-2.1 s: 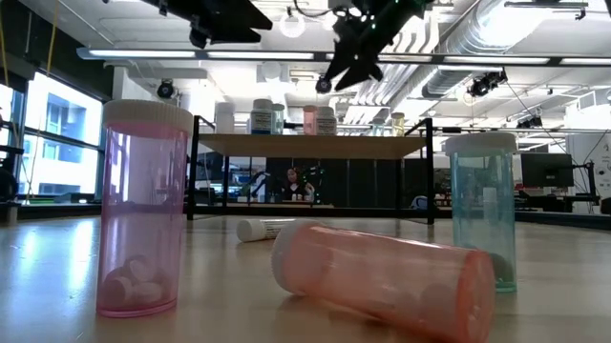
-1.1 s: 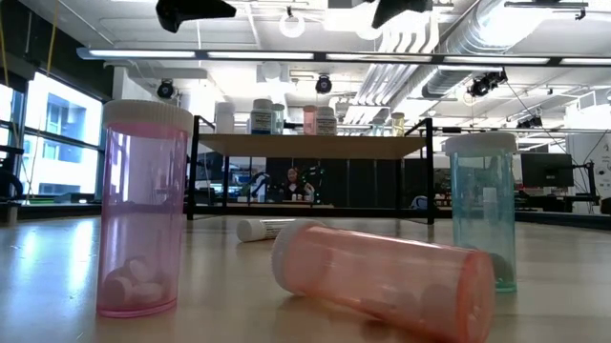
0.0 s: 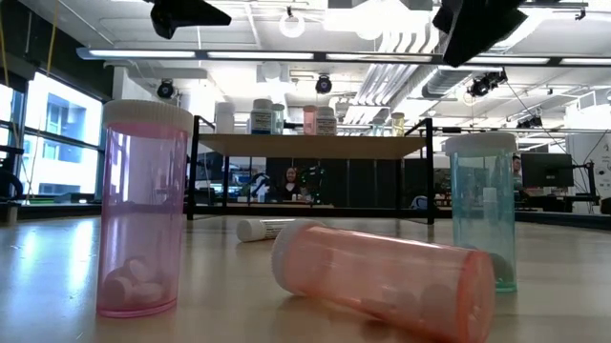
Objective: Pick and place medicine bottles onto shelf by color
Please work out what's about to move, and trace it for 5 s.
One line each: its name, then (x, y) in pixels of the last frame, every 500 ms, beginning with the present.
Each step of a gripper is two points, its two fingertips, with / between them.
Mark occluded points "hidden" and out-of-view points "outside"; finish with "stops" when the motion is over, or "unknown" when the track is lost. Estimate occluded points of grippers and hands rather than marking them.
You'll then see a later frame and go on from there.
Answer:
teal pill bottle with white cap: (483, 212) (483, 212) (483, 212) (483, 212) (483, 212) (477, 207) (444, 155) (352, 46) (363, 53) (373, 62) (364, 94)
robot's right gripper: (493, 19)/(452, 67) (479, 48)/(426, 97) (513, 6)/(437, 77) (512, 83)/(430, 124) (504, 155)/(427, 173) (482, 165)/(444, 176) (430, 100)/(413, 120) (347, 19)/(352, 34) (367, 27)/(372, 32) (371, 48)/(375, 52) (357, 85)/(360, 88)

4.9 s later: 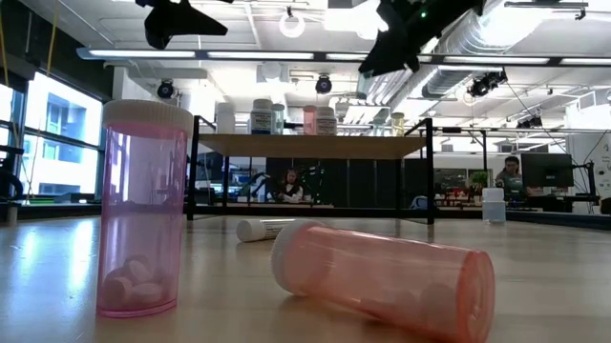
teal pill bottle with white cap: (365, 84) (361, 121) stops
robot's left gripper: (227, 30)/(233, 1) (227, 30)/(233, 1) (227, 31)/(233, 1) (228, 30)/outside (227, 30)/outside (239, 72)/(251, 36) (255, 143)/(271, 119) (260, 187)/(277, 171) (256, 230)/(274, 231) (244, 237)/(254, 243) (243, 240)/(245, 242)
robot's right gripper: (360, 73)/(363, 77) (355, 111)/(359, 114) (358, 113)/(361, 116) (359, 114)/(364, 118) (356, 95)/(363, 100) (355, 67)/(362, 72) (358, 64)/(364, 69) (360, 66)/(366, 71) (360, 66)/(366, 71) (362, 67)/(368, 73) (365, 69)/(370, 75)

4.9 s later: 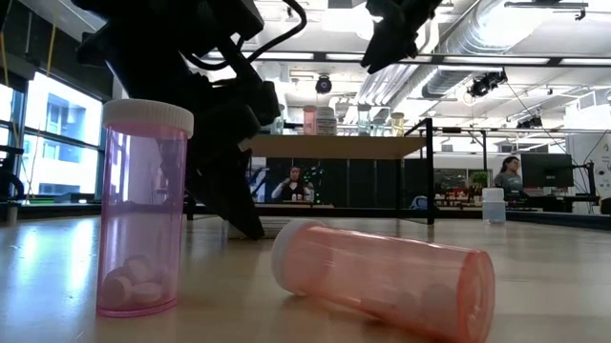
slim white medicine tube: (264, 229) (256, 198) (265, 126) (281, 49) (287, 26) (292, 16) (296, 6) (295, 5) (293, 4) stops
robot's left gripper: (243, 243)/(246, 246) (240, 209)/(240, 211) (261, 133)/(259, 137) (279, 48)/(275, 54) (287, 16)/(281, 26) (293, 4)/(288, 14) outside/(292, 6) outside/(292, 6) outside/(291, 7) (292, 3)/(292, 5) (290, 5)/(293, 1)
robot's right gripper: (363, 67)/(369, 74) (370, 65)/(374, 75) (371, 21)/(369, 43) outside/(356, 15) outside/(333, 27) outside/(311, 17) outside/(305, 11) outside stops

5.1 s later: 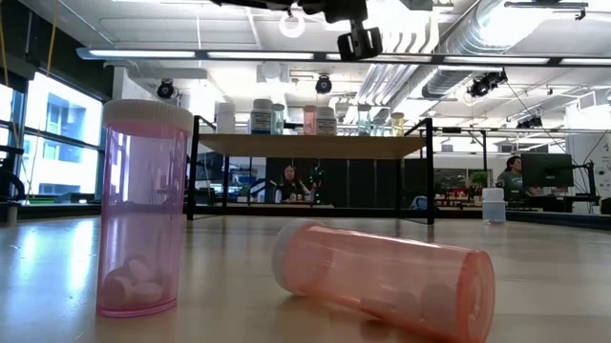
slim white medicine tube: (289, 2) hidden hidden hidden (298, 13) (295, 44) (303, 58) (309, 67) (306, 58) stops
robot's left gripper: (289, 6)/(293, 2) outside (263, 10)/outside (269, 0)/outside (261, 12)/outside (269, 41)/(276, 21) (278, 35)/(286, 16) outside outside (260, 26)/(267, 13) (287, 50)/(290, 38)
robot's right gripper: outside outside outside outside/(301, 4) (297, 15)/(298, 20) (295, 47)/(296, 52) (307, 68)/(307, 72) (310, 69)/(310, 73) (304, 61)/(305, 65) stops

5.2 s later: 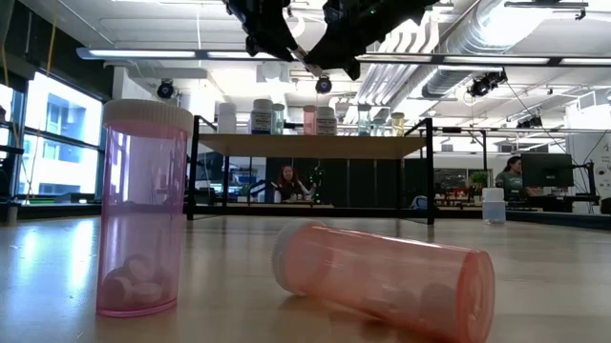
slim white medicine tube: (306, 60) (305, 57) (302, 53) (302, 53) (302, 53) (302, 54) (302, 54) (300, 57) (299, 60) (290, 65) (263, 71)
robot's left gripper: (292, 59)/(295, 49) (296, 56)/(298, 43) (294, 53)/(295, 42) (294, 52)/(295, 44) (295, 45)/(295, 40) (296, 48)/(296, 38) (296, 51)/(297, 37) (296, 49)/(296, 44) (296, 49)/(296, 44) (285, 64)/(285, 60) (262, 62)/(263, 59)

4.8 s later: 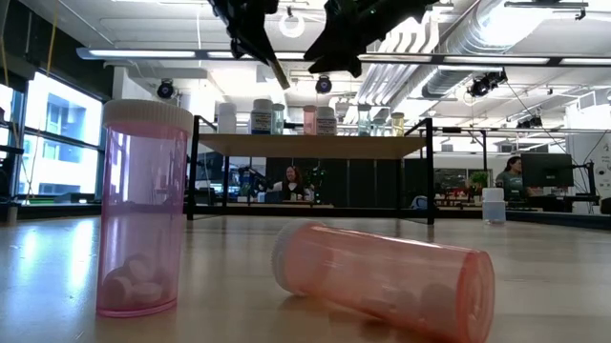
slim white medicine tube: (278, 70) (240, 74) (227, 85) (232, 104) (236, 118) (238, 121) stops
robot's left gripper: (274, 64)/(274, 61) (237, 68)/(238, 67) (226, 81)/(228, 79) (231, 102)/(233, 100) (233, 115)/(235, 113) (235, 118)/(237, 117) (234, 120)/(237, 117) (239, 111)/(243, 108) (246, 79)/(250, 75) (253, 61)/(257, 52) (245, 49)/(248, 34)
robot's right gripper: (305, 58)/(309, 70) (305, 57)/(309, 69) (304, 56)/(309, 68) (304, 56)/(309, 68) (305, 57)/(309, 69) (305, 57)/(309, 69) (305, 57)/(309, 69) (305, 57)/(309, 69) (306, 59)/(311, 71) (308, 60)/(312, 73) (305, 44)/(308, 62)

